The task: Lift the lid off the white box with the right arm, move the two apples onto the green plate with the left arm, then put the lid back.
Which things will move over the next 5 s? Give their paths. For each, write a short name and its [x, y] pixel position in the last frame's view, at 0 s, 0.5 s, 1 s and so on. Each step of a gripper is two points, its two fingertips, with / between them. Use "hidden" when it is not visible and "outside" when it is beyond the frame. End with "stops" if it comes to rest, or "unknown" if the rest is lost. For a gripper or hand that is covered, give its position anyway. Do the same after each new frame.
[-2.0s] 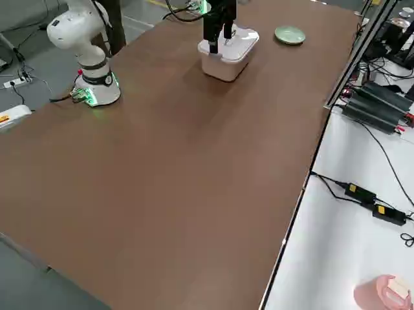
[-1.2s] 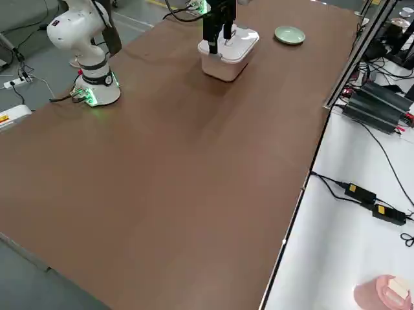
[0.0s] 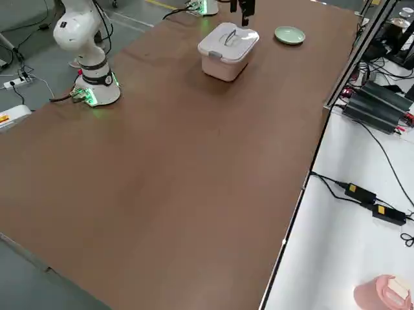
white box lid with grey handle: [228, 42] [228, 42] [228, 42] [228, 42] [228, 42] [228, 42] [229, 42] [229, 42] [231, 39] [233, 50] [234, 65]
robot's right gripper: [242, 27]/[232, 13] [256, 25]/[240, 19] [245, 30]/[229, 25] [239, 33]/[225, 26] [240, 34]/[226, 28] [241, 37]/[227, 31] [239, 40]/[229, 36] [232, 38]/[231, 37] [231, 32]/[230, 31] [238, 40]/[237, 39] [239, 60]/[238, 59]

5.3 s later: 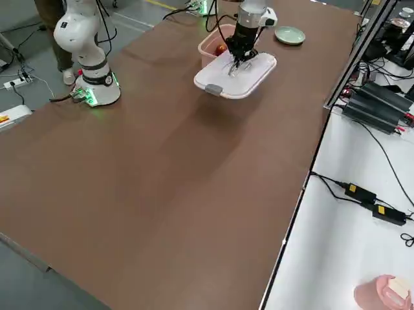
white box lid with grey handle: [235, 74] [228, 75] [222, 77] [219, 79] stops
orange-red apple: [221, 50] hidden hidden hidden hidden hidden hidden hidden [265, 19] [274, 20] [287, 22]
robot's left gripper: outside outside [227, 28]/[234, 21] [221, 50]/[227, 43] [213, 61]/[219, 53] [208, 64]/[215, 56] [209, 64]/[214, 58] [214, 55]/[219, 49] [242, 24]/[246, 19] [276, 14]/[279, 9] [290, 19]/[293, 15]
robot's right gripper: [237, 65]/[236, 65] [227, 68]/[225, 67] [224, 70]/[223, 69] [223, 72]/[221, 71] stops

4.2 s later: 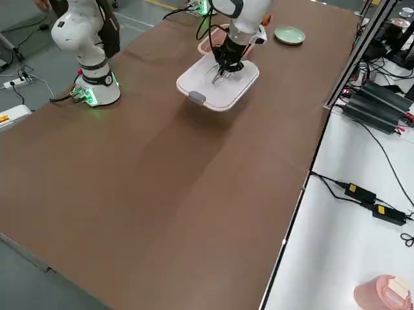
orange-red apple: [265, 19] [279, 21] [293, 23] [295, 30] stops
robot's left gripper: [258, 20]/[262, 14] [285, 13]/[289, 9] [290, 23]/[293, 19] [293, 30]/[296, 25] [293, 29]/[299, 23] [290, 8]/[296, 2] [266, 11]/[271, 5] [234, 24]/[240, 17] [221, 36]/[228, 29] [222, 43]/[228, 36] [225, 50]/[231, 43]

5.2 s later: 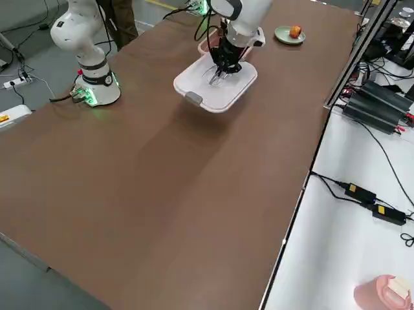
white box lid with grey handle: [215, 81] [216, 81] [216, 80] [217, 77] [219, 69] [220, 59] [220, 48] [223, 41] [225, 38] stops
dark red apple: hidden hidden hidden hidden [279, 23] [285, 22] [293, 22] [295, 28] [294, 30] [292, 30] [289, 30]
robot's left gripper: [224, 53]/[230, 47] [219, 54]/[225, 48] [220, 55]/[225, 49] [238, 42]/[241, 36] [268, 28]/[271, 21] [287, 20]/[291, 15] [290, 22]/[294, 16] [292, 35]/[296, 29] [293, 27]/[298, 21] [289, 31]/[293, 25] [288, 32]/[291, 26]
robot's right gripper: [219, 74]/[218, 73] [220, 73]/[218, 72] [220, 73]/[218, 72] [222, 71]/[220, 70] [223, 64]/[222, 63] [225, 51]/[224, 50] [224, 42]/[223, 41] [226, 34]/[225, 33] stops

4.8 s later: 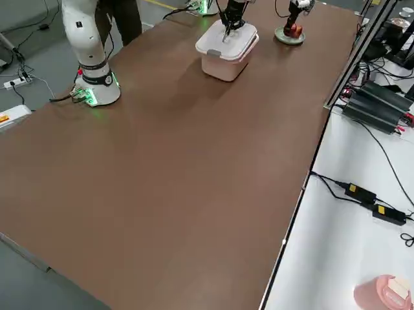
robot's left gripper: [288, 31]/[292, 25] [287, 33]/[291, 28] [288, 33]/[293, 26] [298, 18]/[303, 10] outside outside outside stops
robot's right gripper: [228, 34]/[227, 33] [228, 36]/[227, 36] [230, 36]/[229, 36] [231, 38]/[230, 37] [231, 38]/[230, 37] [230, 38]/[229, 37] [230, 38]/[229, 37] [233, 41]/[224, 36] [237, 39]/[224, 30] [252, 42]/[238, 32] [258, 65]/[251, 53]

